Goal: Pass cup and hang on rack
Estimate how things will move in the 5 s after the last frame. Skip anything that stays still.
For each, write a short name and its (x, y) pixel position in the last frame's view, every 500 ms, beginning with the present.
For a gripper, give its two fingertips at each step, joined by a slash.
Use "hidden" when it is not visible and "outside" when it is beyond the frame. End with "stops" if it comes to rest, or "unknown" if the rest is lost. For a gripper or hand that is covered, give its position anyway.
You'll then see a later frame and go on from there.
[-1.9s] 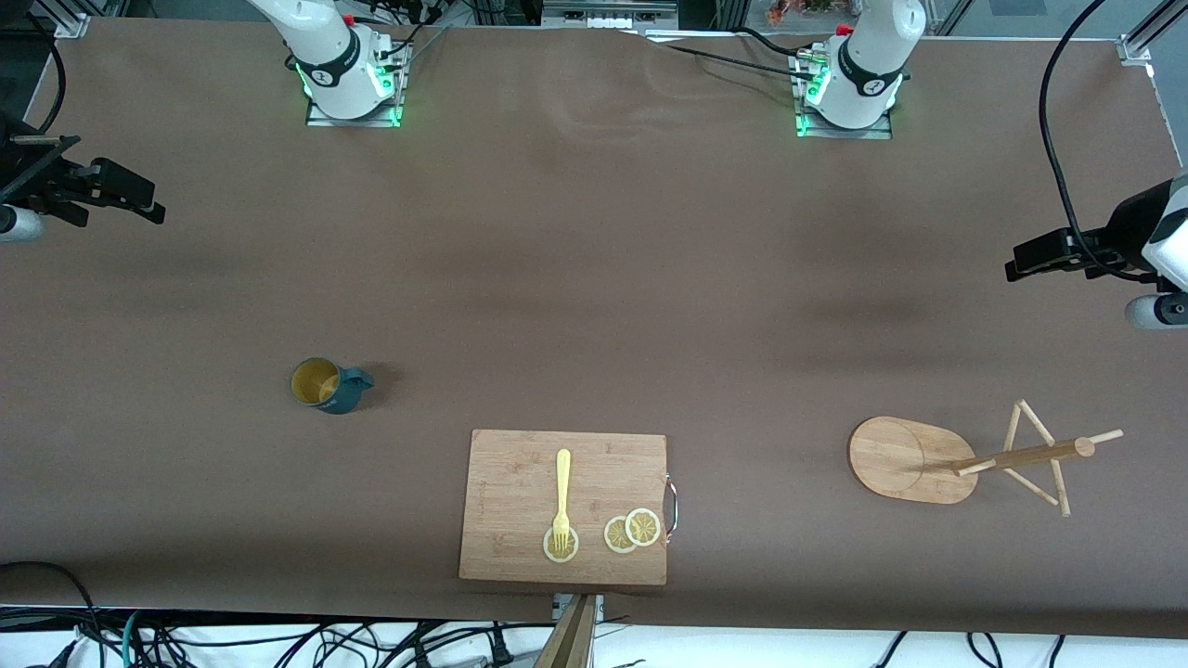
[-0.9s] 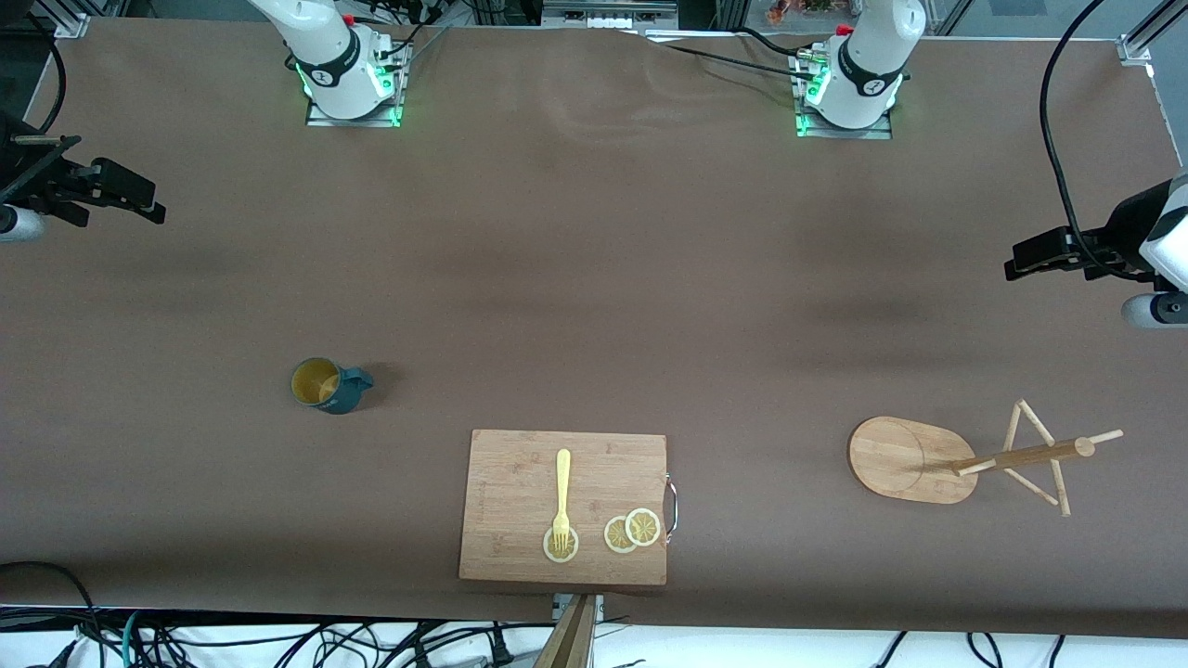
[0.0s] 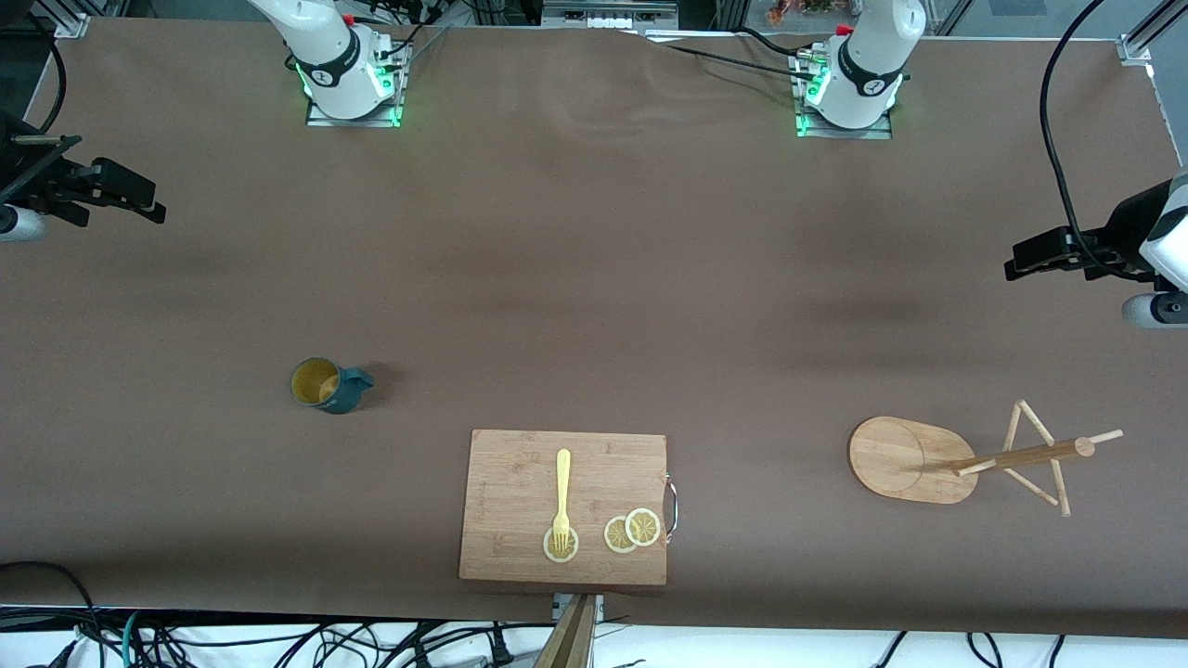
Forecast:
teal mug with yellow interior: (329, 386) (329, 386) (329, 386) (329, 386) (329, 386) (329, 386) (328, 386) (326, 390) (331, 392) (358, 371) (445, 358)
robot's left gripper: (1009, 271)/(1081, 271) (1009, 271)/(1081, 271) (1009, 271)/(1082, 271) (1010, 272)/(1082, 271) (1001, 271)/(1074, 271) (1000, 271)/(1073, 272) (988, 263)/(1061, 266) (967, 244)/(1039, 250) (963, 234)/(1031, 258) (947, 227)/(1003, 267) (926, 223)/(961, 276)
robot's right gripper: (89, 219)/(159, 216) (96, 225)/(166, 222) (146, 225)/(210, 222) (170, 283)/(231, 283) (207, 349)/(264, 349) (236, 381)/(290, 380) (274, 388)/(310, 386) (293, 395)/(296, 395) (294, 402)/(298, 401) (320, 379)/(323, 378) (408, 371)/(412, 370)

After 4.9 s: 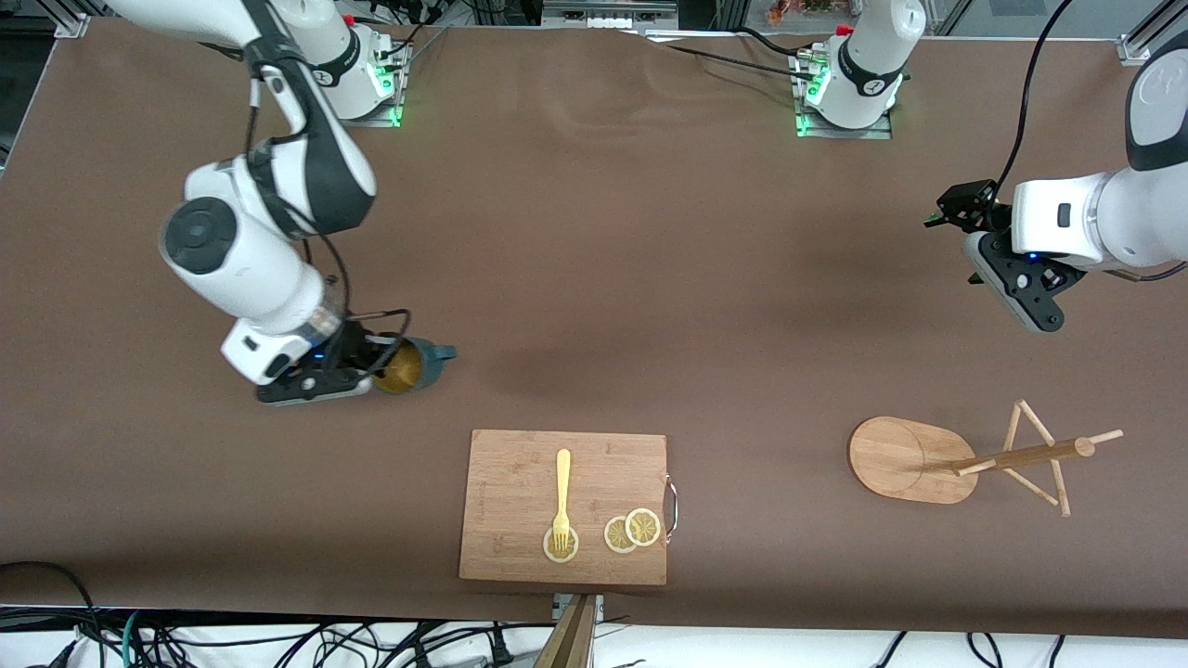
teal mug with yellow interior: (408, 366) (553, 335) (614, 330) (630, 330) (644, 330) stops
robot's left gripper: (932, 222)/(972, 274) (897, 233)/(921, 290) (874, 248)/(889, 306) (853, 256)/(864, 313) (818, 270)/(825, 326) (776, 282)/(783, 335) (726, 278)/(734, 328) (705, 289)/(717, 336) (680, 291)/(694, 336) (668, 290)/(683, 335) (661, 291)/(676, 336)
robot's right gripper: (374, 373)/(378, 373) (520, 342)/(524, 342) (585, 335)/(589, 335) (614, 338)/(617, 338) (607, 335)/(638, 337) (532, 303)/(590, 305) (368, 251)/(437, 244) (235, 271)/(310, 257) (134, 260)/(204, 241) (124, 260)/(192, 237) (128, 259)/(195, 236)

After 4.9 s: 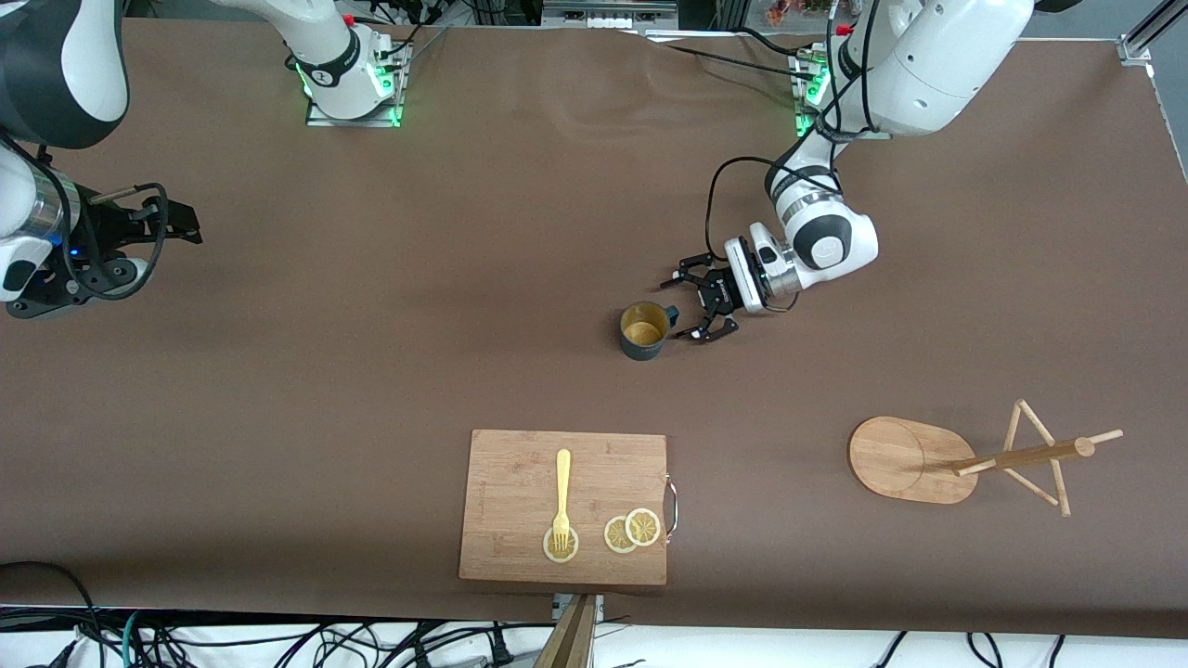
teal mug with yellow interior: (644, 330) (644, 330) (642, 334) (650, 347) (701, 345) (769, 314) (841, 285) (900, 272) (933, 286) (962, 322) (978, 359)
robot's left gripper: (661, 290)/(676, 335) (658, 301)/(670, 336) (658, 319)/(661, 328) (664, 327)/(668, 337) (713, 321)/(717, 332) (782, 288)/(787, 299) (859, 256)/(862, 266) (923, 240)/(925, 249) (950, 252)/(947, 256) (985, 291)/(978, 293) (1001, 329)/(991, 331)
robot's right gripper: (127, 259)/(194, 236) (131, 257)/(197, 234) (132, 258)/(198, 234) (126, 259)/(189, 235) (84, 230)/(155, 221) (51, 215)/(121, 216) (46, 216)/(119, 217) (59, 220)/(132, 219) stops

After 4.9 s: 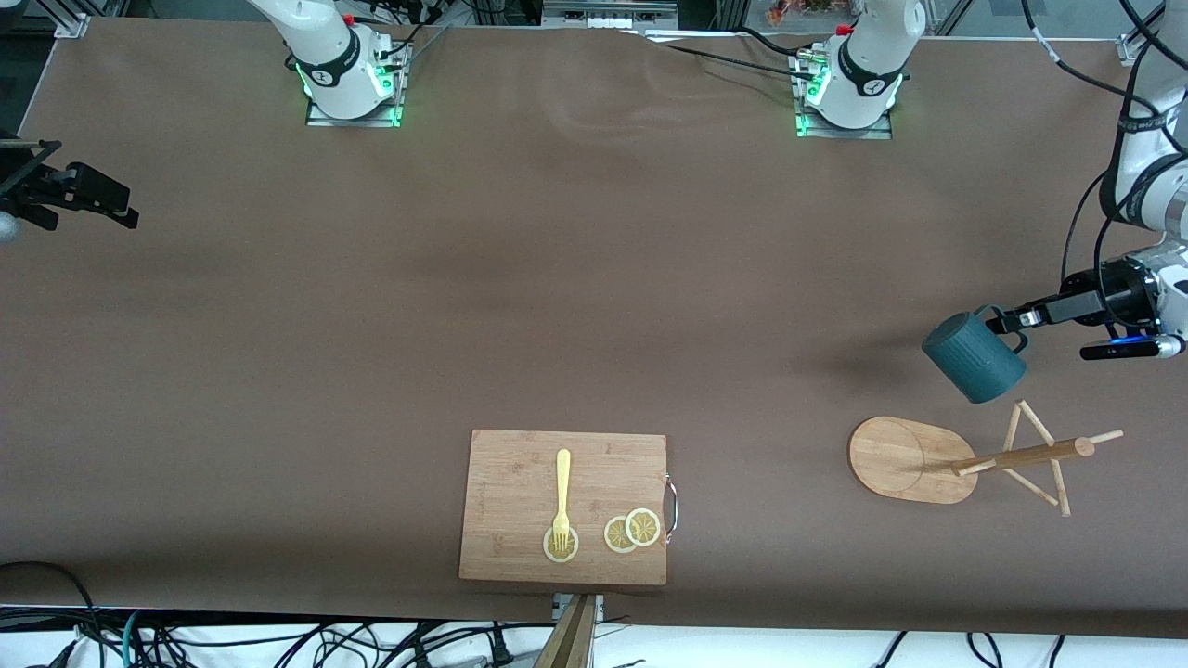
teal mug with yellow interior: (976, 356) (993, 378) (1010, 399) (1017, 413) stops
robot's left gripper: (1000, 327)/(990, 328) (1021, 343)/(1009, 344) (1034, 368)/(1021, 370) (1036, 385)/(1022, 386) (1035, 390)/(1021, 391) (1053, 386)/(1013, 389) (1042, 355)/(986, 356) (1007, 283)/(972, 283) (1012, 219)/(1009, 230) (1018, 241)/(1055, 255) (1008, 297)/(1074, 317)

